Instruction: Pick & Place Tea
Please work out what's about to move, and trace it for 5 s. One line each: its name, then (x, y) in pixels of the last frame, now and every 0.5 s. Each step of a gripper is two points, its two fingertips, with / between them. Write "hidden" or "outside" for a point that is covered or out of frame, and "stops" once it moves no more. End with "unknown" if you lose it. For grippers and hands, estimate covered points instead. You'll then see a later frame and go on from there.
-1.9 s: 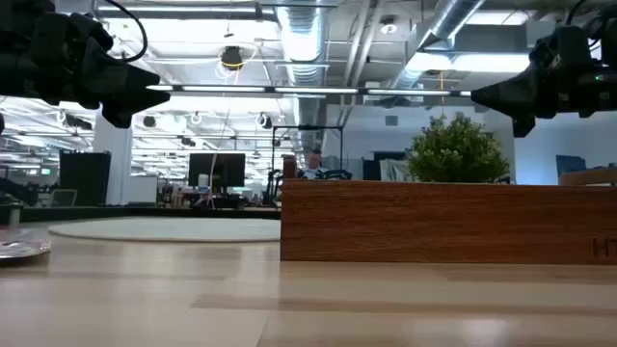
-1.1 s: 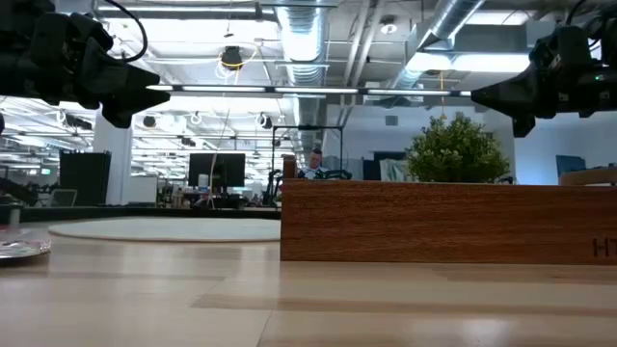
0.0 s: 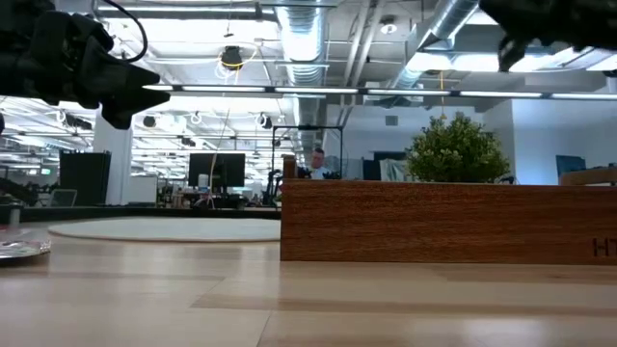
wooden tea box: (470, 222) (470, 222) (470, 222) (470, 222) (450, 199) (378, 118) (279, 153) (214, 187) (197, 207) (186, 207) (186, 207)
robot's left gripper: (168, 101)/(159, 85) (168, 102)/(159, 83) (167, 102)/(158, 80) (166, 101)/(156, 78) (165, 100)/(154, 76) (165, 100)/(154, 75) (155, 74)/(136, 44) (144, 55)/(117, 21) (143, 61)/(118, 27) (143, 62)/(117, 29) (149, 55)/(125, 24)
robot's right gripper: (476, 1)/(476, 1) (433, 57)/(425, 66) (534, 158)/(495, 168) (507, 205)/(487, 204) (483, 205)/(481, 205) (386, 93)/(385, 94) (290, 142)/(290, 142) (268, 193)/(268, 194) (244, 199)/(246, 199) (251, 107)/(255, 113) (336, 64)/(334, 72)

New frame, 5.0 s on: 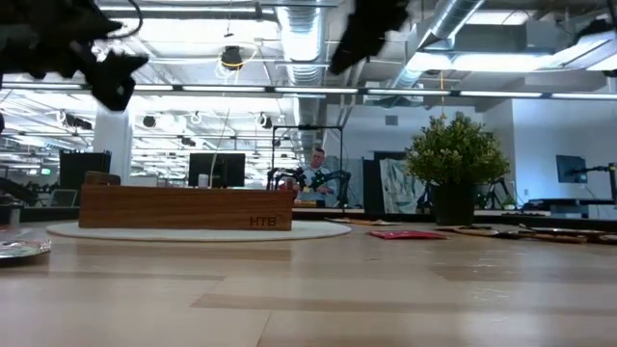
yellow tea packet: (8, 249) (8, 249) (8, 249) (8, 249) (8, 249) (37, 255) (53, 254) (79, 252) (110, 244) (140, 237) (173, 204)
robot's left gripper: (149, 55)/(125, 24) (185, 72)/(164, 52) (177, 74)/(155, 38) outside (19, 174)/outside (92, 266)/(23, 283) (87, 269)/(87, 269) (165, 217)/(158, 217) (170, 269)/(124, 278) (162, 269)/(161, 269) (242, 167)/(242, 167)
robot's right gripper: (336, 64)/(334, 72) (349, 76)/(344, 82) (366, 145)/(358, 147) (402, 126)/(388, 130) (414, 95)/(398, 105) (418, 85)/(401, 98) (422, 84)/(404, 97) (423, 86)/(405, 99) (423, 89)/(405, 101) (424, 87)/(406, 100) (328, 121)/(329, 136)

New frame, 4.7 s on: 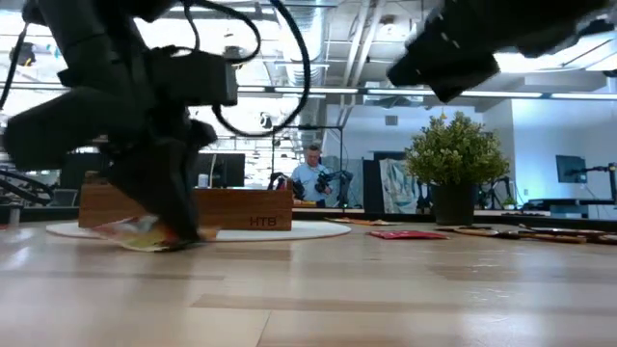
yellow tea packet: (152, 234) (186, 183) (220, 133) (232, 123) (266, 104) (263, 159) (257, 188) (256, 189) (255, 189) (255, 190) (256, 200)
robot's left gripper: (195, 233)/(195, 233) (247, 129)/(247, 129) (240, 107)/(240, 107) (241, 103)/(241, 103) (161, 109)/(162, 112) (129, 83)/(130, 81) (129, 82)/(131, 80) (129, 82)/(130, 80) (124, 88)/(125, 86) (125, 87)/(126, 85) (115, 98)/(115, 97)
robot's right gripper: (405, 59)/(390, 77) (294, 165)/(303, 181) (251, 103)/(262, 124) (245, 121)/(246, 122) (286, 93)/(286, 93) (266, 151)/(266, 151) (261, 178)/(261, 178) (253, 166)/(257, 167) (255, 89)/(260, 95) (246, 175)/(246, 175) (274, 121)/(274, 121)

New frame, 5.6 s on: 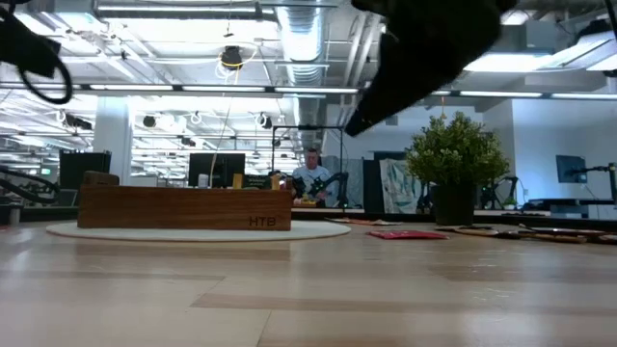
red tea packet: hidden hidden (94, 243) (94, 243) (94, 243) (93, 244) (102, 229) (155, 167) (206, 104) (209, 83) (212, 81)
tan tea packet: hidden hidden (19, 254) (19, 254) (19, 254) (19, 255) (32, 263) (38, 265) stops
robot's left gripper: outside outside (144, 171)/(141, 163) (177, 248)/(143, 261) (175, 195)/(156, 201) (140, 240)/(118, 247) (125, 252)/(125, 253) (173, 180)/(173, 180) (210, 99)/(210, 99) (207, 81)/(207, 81) (207, 78)/(207, 78)
robot's right gripper: (350, 134)/(350, 134) (365, 137)/(365, 137) (366, 138)/(366, 138) (366, 139)/(366, 139) (371, 141)/(371, 141) (376, 141)/(376, 141) (376, 140)/(376, 140) (365, 125)/(365, 125) (286, 71)/(293, 87) (257, 29)/(266, 58) (207, 72)/(211, 78)

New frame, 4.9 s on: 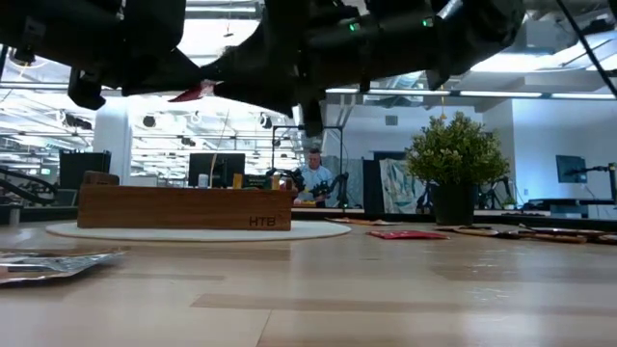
red tea packet: (209, 82) (221, 79) (226, 90) (217, 102) (204, 115) (191, 127) (200, 156) (208, 184) (209, 187) stops
robot's left gripper: (208, 79)/(208, 79) (203, 51)/(207, 47) (223, 37)/(218, 20) (252, 81)/(248, 80) (251, 77)/(251, 77) (201, 105)/(201, 105) (207, 143)/(207, 143) (217, 167)/(217, 167) (216, 168)/(217, 170) (213, 161)/(216, 166) (185, 98)/(182, 93)
robot's right gripper: (206, 73)/(213, 86) (235, 100)/(235, 100) (242, 110)/(242, 110) (248, 123)/(248, 123) (248, 125)/(248, 125) (271, 114)/(280, 126) (260, 90)/(271, 107) (261, 91)/(270, 107) (261, 90)/(270, 107) (261, 90)/(269, 107) (265, 98)/(273, 112)

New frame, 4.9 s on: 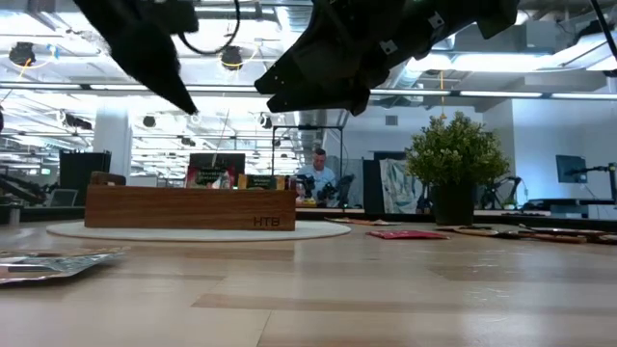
tan tea packet: (40, 265) (40, 265) (40, 265) (45, 220) (49, 175) (146, 85) (158, 66) (169, 99) (185, 138) (183, 125) (184, 106)
robot's left gripper: (195, 111)/(195, 111) (67, 87)/(34, 66) outside outside outside (127, 52)/(127, 52) (144, 31)/(144, 31) (135, 34)/(133, 29) (196, 113)/(188, 107) (212, 99)/(211, 98) (155, 45)/(155, 45)
robot's right gripper: (262, 92)/(270, 107) (282, 124)/(288, 134) (281, 119)/(286, 129) (283, 112)/(287, 123) (286, 115)/(289, 126) (227, 94)/(235, 115) (169, 30)/(181, 70) (200, 133)/(201, 133) (199, 129)/(199, 129) (200, 130)/(200, 131) (253, 120)/(259, 128)

